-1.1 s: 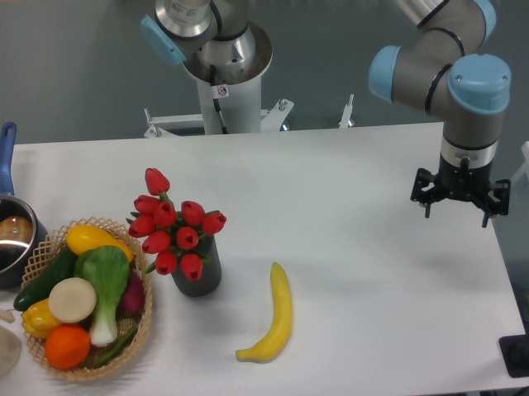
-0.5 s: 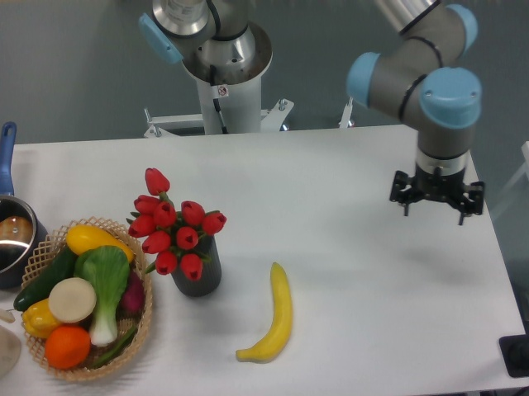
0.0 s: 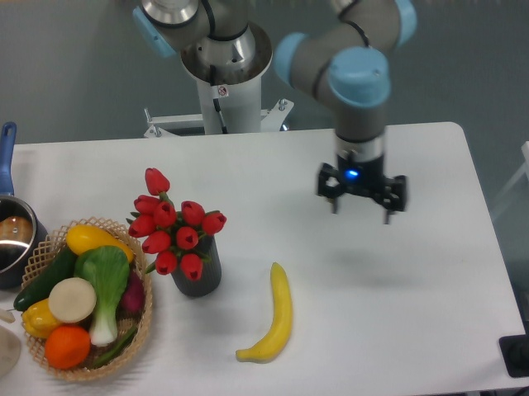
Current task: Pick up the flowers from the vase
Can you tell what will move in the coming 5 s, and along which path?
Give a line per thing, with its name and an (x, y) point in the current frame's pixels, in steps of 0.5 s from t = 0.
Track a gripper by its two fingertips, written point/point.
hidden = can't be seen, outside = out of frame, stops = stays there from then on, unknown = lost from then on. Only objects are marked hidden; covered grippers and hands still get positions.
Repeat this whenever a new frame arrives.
red tulip bouquet: (176, 229) (176, 229) (176, 229) (172, 231) (164, 240) (166, 222) (178, 169) (201, 143) (285, 136) (382, 154) (417, 179)
gripper: (386, 219)/(339, 209) (294, 209)/(248, 191) (236, 228)/(194, 202) (202, 244)/(164, 214) (178, 243)/(178, 243) (169, 226)/(169, 226) (184, 178)/(184, 178) (190, 158)/(190, 158) (264, 155)/(264, 155) (382, 163)/(382, 163) (405, 195)/(405, 195)

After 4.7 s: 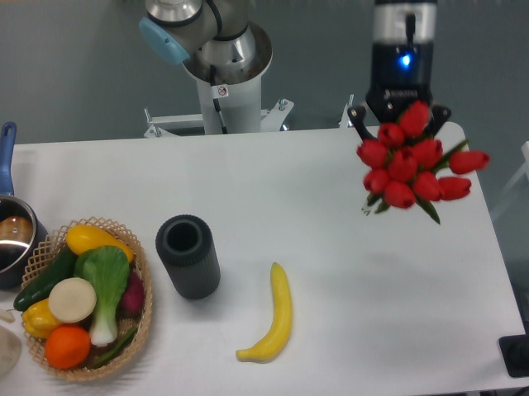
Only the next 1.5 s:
red tulip bouquet: (412, 164) (419, 186) (427, 207) (431, 219)
gripper: (395, 175)/(395, 175) (417, 197)/(417, 197) (423, 195)/(423, 195) (410, 205)/(410, 205)

